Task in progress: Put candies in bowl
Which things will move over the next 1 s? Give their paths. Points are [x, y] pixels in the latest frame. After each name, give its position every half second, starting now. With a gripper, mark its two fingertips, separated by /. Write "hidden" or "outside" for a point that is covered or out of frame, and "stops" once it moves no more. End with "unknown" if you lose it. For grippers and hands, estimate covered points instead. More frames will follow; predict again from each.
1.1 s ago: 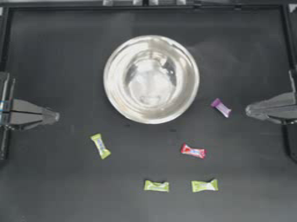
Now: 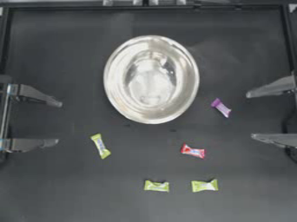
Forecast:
right gripper: [247, 95]/[252, 136] [246, 81]/[244, 112] [245, 75]/[237, 100]

